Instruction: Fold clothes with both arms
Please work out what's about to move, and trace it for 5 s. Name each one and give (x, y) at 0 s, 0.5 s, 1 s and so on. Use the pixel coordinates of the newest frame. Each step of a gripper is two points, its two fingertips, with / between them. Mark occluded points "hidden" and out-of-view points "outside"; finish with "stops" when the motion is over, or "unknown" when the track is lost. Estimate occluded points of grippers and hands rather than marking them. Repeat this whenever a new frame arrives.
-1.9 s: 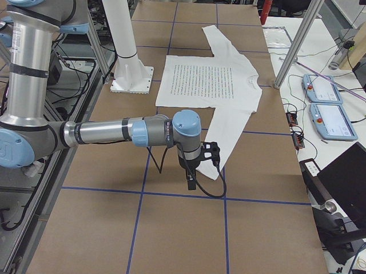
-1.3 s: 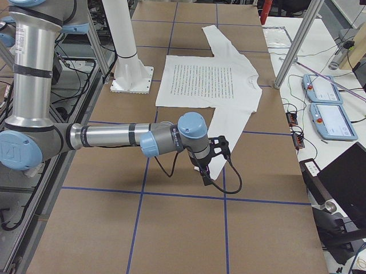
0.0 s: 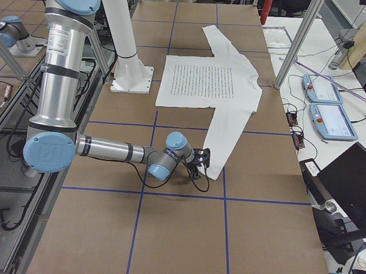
white long-sleeved shirt: (216, 90) (216, 90) (216, 88) (216, 86) (216, 85) (214, 82) (212, 80) stops
robot's left gripper: outside outside outside outside outside outside outside outside outside (213, 13)/(208, 18) (209, 22)/(204, 26)
robot's right gripper: (200, 166)/(199, 177) (200, 169)/(200, 173) (203, 162)/(203, 162) (219, 125)/(219, 125) (232, 82)/(232, 82) (235, 53)/(235, 53) (231, 41)/(231, 42) (230, 37)/(229, 44) (238, 50)/(237, 59) (243, 74)/(245, 85) (239, 87)/(243, 100)

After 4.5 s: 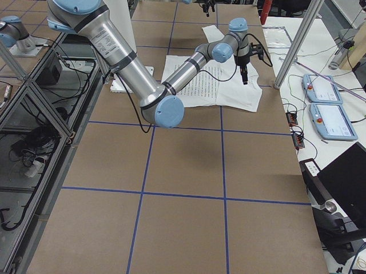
robot's left gripper: (213, 12)/(208, 17) (209, 21)/(204, 26) (207, 26)/(201, 30) (205, 28)/(202, 30) (205, 29)/(205, 29) (214, 25)/(214, 25) (231, 25)/(231, 25) (235, 38)/(235, 38) (228, 63)/(228, 63) (217, 72)/(216, 73) (206, 55)/(202, 59)
robot's right gripper: (243, 73)/(245, 84) (239, 87)/(243, 100) (238, 89)/(242, 101) (238, 88)/(241, 101) (238, 88)/(241, 100) (237, 89)/(241, 101) (237, 89)/(240, 102) (237, 89)/(240, 102) (237, 89)/(240, 102) (235, 87)/(238, 100) (212, 82)/(212, 95)

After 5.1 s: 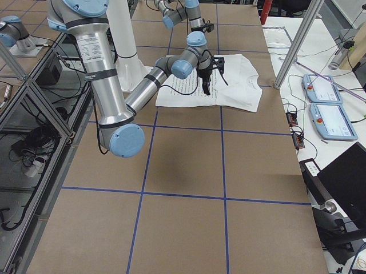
robot's left gripper: (205, 53)/(200, 57) (191, 45)/(186, 48) (174, 51)/(171, 55) (170, 53)/(167, 58) (169, 56)/(168, 60) (169, 57)/(168, 59) (169, 56)/(169, 56) (168, 53)/(168, 53) (168, 52)/(168, 52) (168, 52)/(168, 52) (167, 49)/(167, 49)
robot's right gripper: (209, 82)/(208, 95) (176, 85)/(173, 96) (166, 88)/(163, 100) (165, 89)/(162, 100) (165, 89)/(162, 100) (164, 90)/(161, 101) (162, 92)/(159, 102) (160, 98)/(157, 105) (159, 101)/(157, 108) (159, 103)/(159, 105) (160, 98)/(160, 98)

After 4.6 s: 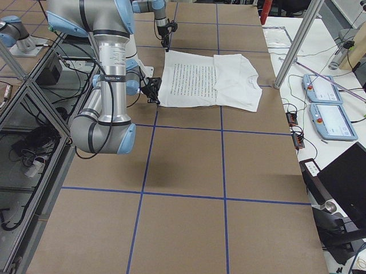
white long-sleeved shirt: (209, 81) (209, 80) (209, 78) (210, 77) (216, 78) (218, 80) stops
robot's left gripper: (168, 52)/(168, 52) (165, 44)/(165, 45) (166, 29)/(166, 29) (194, 27)/(194, 27) (221, 35)/(221, 35) (232, 49)/(232, 49) (233, 50)/(232, 52) (224, 43)/(220, 49) (204, 50)/(201, 55) (197, 57)/(195, 61) (196, 59)/(196, 59)
robot's right gripper: (159, 104)/(159, 104) (159, 93)/(158, 93) (160, 73)/(160, 73) (190, 71)/(190, 71) (223, 78)/(223, 78) (241, 87)/(241, 88) (242, 92)/(242, 93) (242, 84)/(241, 92) (241, 82)/(240, 92) stops

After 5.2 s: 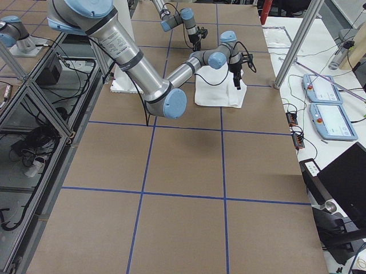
white long-sleeved shirt: (219, 81) (223, 75) (227, 73) (231, 72) (234, 71) (234, 71) (234, 71) (234, 71) (234, 71) (231, 72) (223, 76)
robot's left gripper: (200, 57)/(200, 57) (222, 47)/(222, 47) (241, 47)/(241, 47) (249, 44)/(248, 46) (247, 39)/(245, 46) (247, 39)/(245, 46) (247, 39)/(245, 46) (246, 38)/(244, 46) stops
robot's right gripper: (240, 80)/(239, 89) (236, 78)/(236, 87) (232, 77)/(230, 86) (225, 78)/(223, 88) (219, 83)/(216, 91) (215, 86)/(212, 94) (214, 89)/(212, 94) (215, 89)/(213, 93) (216, 89)/(215, 90) (210, 89)/(210, 89) (187, 81)/(186, 82)

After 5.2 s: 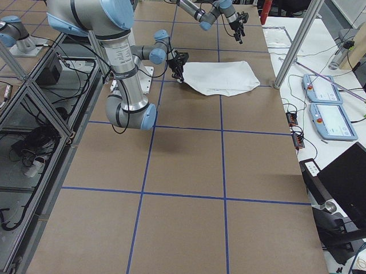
white long-sleeved shirt: (220, 78) (218, 78) (216, 78) (215, 79) (215, 79) (214, 81) (213, 85) (211, 87) stops
robot's left gripper: (244, 37)/(241, 44) (240, 36)/(238, 43) (240, 36)/(237, 42) (240, 36)/(237, 42) (240, 36)/(237, 42) (240, 36)/(237, 42) (240, 36)/(237, 42) (240, 36)/(237, 43) (240, 36)/(237, 43) (240, 36)/(236, 43) (230, 41)/(228, 45)
robot's right gripper: (183, 81)/(183, 81) (192, 76)/(190, 82) (197, 77)/(196, 83) (198, 81)/(197, 86) (197, 85)/(197, 89) (198, 88)/(198, 88) (198, 89)/(198, 89) (197, 96)/(197, 97) (199, 94)/(200, 98) (204, 102)/(204, 102) (207, 96)/(207, 98)

